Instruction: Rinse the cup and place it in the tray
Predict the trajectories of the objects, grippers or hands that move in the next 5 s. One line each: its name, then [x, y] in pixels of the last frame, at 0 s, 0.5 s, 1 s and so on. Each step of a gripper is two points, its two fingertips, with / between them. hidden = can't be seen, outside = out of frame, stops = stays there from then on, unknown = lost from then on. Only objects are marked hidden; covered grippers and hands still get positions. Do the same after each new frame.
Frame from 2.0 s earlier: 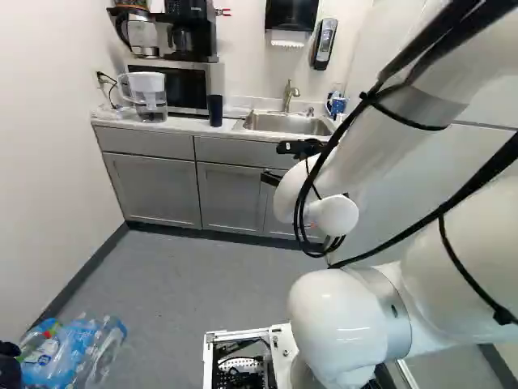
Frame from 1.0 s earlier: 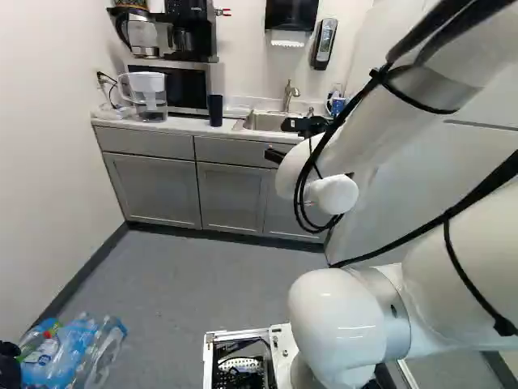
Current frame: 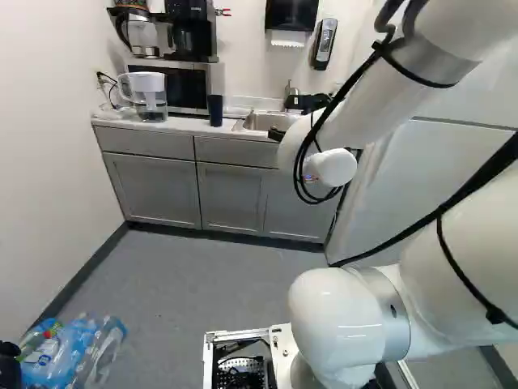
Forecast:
black two-finger gripper: [273, 128]/[317, 134] [274, 121]/[318, 126] [275, 113]/[319, 118] [275, 106]/[320, 111] [276, 100]/[320, 105] [276, 95]/[320, 99] [275, 89]/[320, 93] [275, 84]/[320, 88] [275, 80]/[320, 83] [275, 75]/[320, 79] [275, 75]/[320, 78]

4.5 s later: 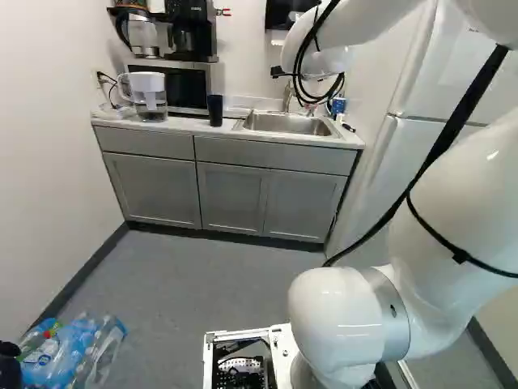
dark blue cup: [215, 110] [214, 111] [211, 112] [204, 114] [193, 117] [183, 120] [180, 123] [186, 126] [196, 128] [201, 129] [204, 129]
metal faucet handle: [288, 85] [288, 85] [288, 85] [285, 85] [282, 86] [279, 87] [282, 88] [291, 90] [304, 92] [312, 93] [315, 93]

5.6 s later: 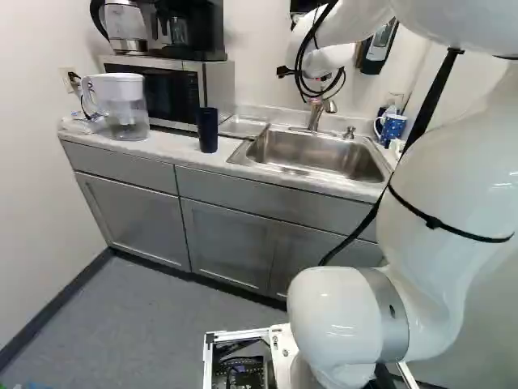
black two-finger gripper: [281, 77]/[324, 80] [284, 81]/[325, 84] [287, 84]/[326, 88] [288, 87]/[326, 90] [289, 88]/[326, 91] [289, 88]/[326, 92] [289, 85]/[326, 88] [287, 84]/[324, 87] [284, 83]/[322, 87] [278, 84]/[316, 88] [274, 92]/[313, 95]

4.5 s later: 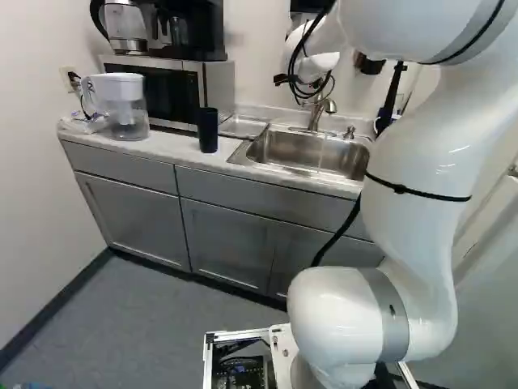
black two-finger gripper: [278, 84]/[316, 88] [274, 92]/[313, 95] [276, 104]/[316, 108] [285, 119]/[326, 124] [298, 132]/[337, 137] [305, 134]/[346, 139] [301, 135]/[342, 139] [290, 135]/[331, 139] [275, 135]/[317, 138] [261, 135]/[303, 137] [248, 136]/[289, 135]

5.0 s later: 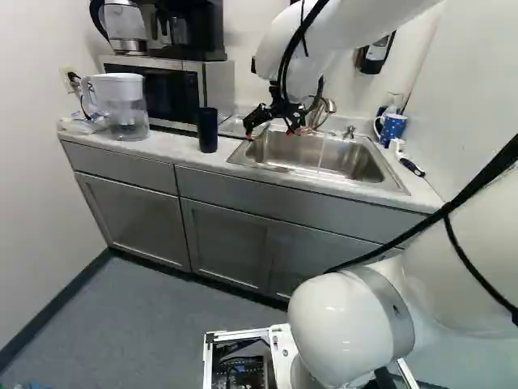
black two-finger gripper: [248, 136]/[289, 135] [235, 137]/[274, 133] [222, 138]/[260, 133] [209, 139]/[247, 133] [199, 141]/[238, 134] [196, 142]/[235, 136] [193, 143]/[232, 139] [189, 136]/[230, 134] [187, 129]/[227, 129] stops

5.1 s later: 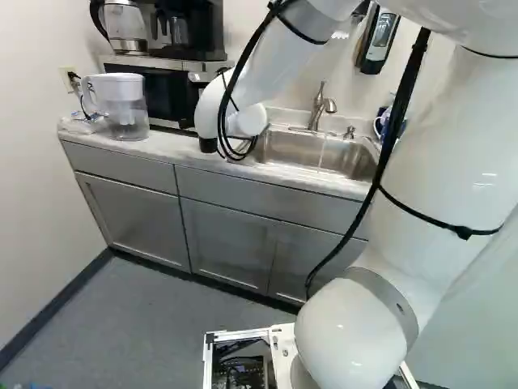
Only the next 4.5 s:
dark blue cup: [207, 130] [207, 130] [207, 130] [207, 130] [207, 130] [210, 126] [220, 118] [232, 110] [245, 106] [257, 107]
black two-finger gripper: [184, 127]/[225, 129] [184, 128]/[225, 130] [186, 128]/[223, 130] [188, 127]/[222, 130] [193, 127]/[219, 130] [199, 124]/[221, 126] [209, 116]/[231, 119] [222, 108]/[243, 110] [234, 105]/[256, 107] [247, 105]/[269, 108]

